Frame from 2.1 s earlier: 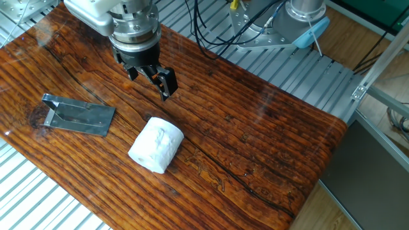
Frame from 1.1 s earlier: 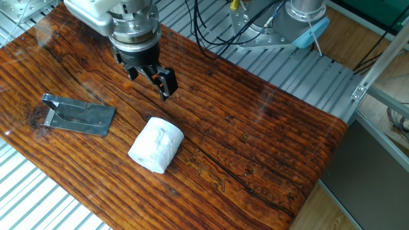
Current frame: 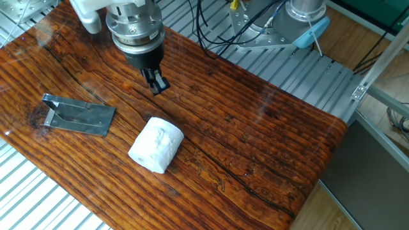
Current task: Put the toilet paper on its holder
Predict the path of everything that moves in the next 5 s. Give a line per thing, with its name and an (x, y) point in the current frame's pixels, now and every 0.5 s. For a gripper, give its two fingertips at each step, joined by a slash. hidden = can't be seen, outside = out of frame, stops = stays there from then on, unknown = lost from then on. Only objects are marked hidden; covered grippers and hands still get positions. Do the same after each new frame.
gripper: (157, 89)/(156, 89) (158, 91)/(157, 91) (161, 100)/(156, 94) (167, 102)/(154, 91) (173, 101)/(152, 89) (176, 100)/(148, 88) (174, 100)/(146, 89) (177, 100)/(147, 88) (179, 105)/(148, 94) (178, 109)/(146, 99) (175, 109)/(144, 99)

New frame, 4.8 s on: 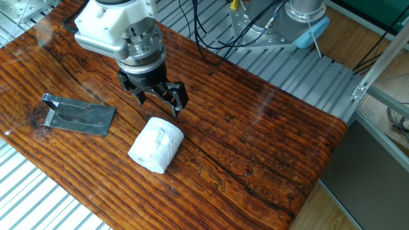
gripper: (176, 110)/(145, 100) (175, 108)/(144, 99) (174, 106)/(144, 97) (174, 106)/(145, 97) (175, 104)/(147, 96) (174, 105)/(146, 96) (171, 109)/(143, 99) (164, 113)/(137, 100) (167, 115)/(137, 102) (169, 123)/(138, 111) (170, 131)/(139, 120)

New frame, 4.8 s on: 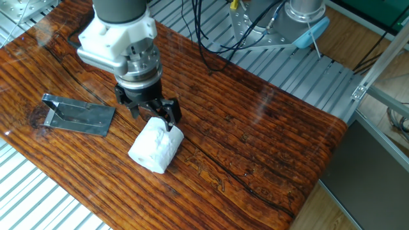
gripper: (170, 126)/(139, 115) (169, 134)/(138, 123) (168, 140)/(137, 130) (168, 145)/(136, 135) (167, 148)/(135, 140) (162, 145)/(130, 136) (162, 141)/(131, 132) (165, 142)/(136, 130) (168, 143)/(138, 131) (168, 144)/(139, 133) (163, 145)/(141, 137)

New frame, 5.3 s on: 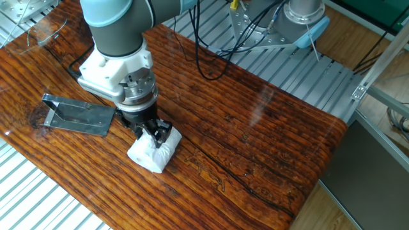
white toilet paper roll: (154, 145) (153, 145) (146, 141) (139, 136) (133, 131) (131, 126) (130, 117) (137, 109) (143, 109) (140, 110) (138, 110)
gripper: (157, 143)/(142, 137) (146, 138)/(145, 137) (143, 135)/(143, 135) (134, 128)/(134, 128) (127, 118)/(126, 118) (123, 113)/(123, 113) (123, 101)/(123, 101) (131, 96)/(131, 95) (137, 97)/(137, 97) (133, 96)/(133, 96) (130, 96)/(130, 95)

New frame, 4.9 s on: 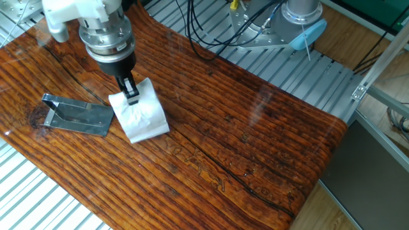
white toilet paper roll: (139, 109) (133, 112) (130, 114) (130, 118) (130, 120) (133, 122) (141, 124) (150, 127) (151, 124) (151, 123) (146, 122)
gripper: (131, 96)/(131, 96) (127, 97)/(127, 97) (125, 101)/(125, 100) (124, 105)/(124, 105) (125, 107)/(125, 107) (127, 107)/(127, 107) (136, 113)/(136, 113) (142, 119)/(141, 119) (146, 116)/(145, 116) (145, 114)/(144, 114) (140, 113)/(140, 113)

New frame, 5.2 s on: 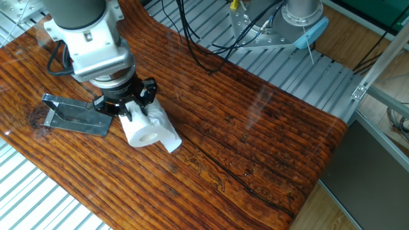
white toilet paper roll: (144, 121) (142, 123) (139, 125) (133, 127) (130, 129) (129, 129) (128, 127) (129, 123) (126, 119) (124, 120) (122, 121)
gripper: (139, 114)/(139, 114) (137, 115)/(136, 115) (135, 116)/(135, 116) (131, 118)/(131, 118) (130, 120)/(130, 120) (129, 119)/(129, 120) (130, 118)/(129, 119) (130, 115)/(130, 115) (125, 112)/(124, 112) (122, 112)/(122, 112) (120, 115)/(119, 115)

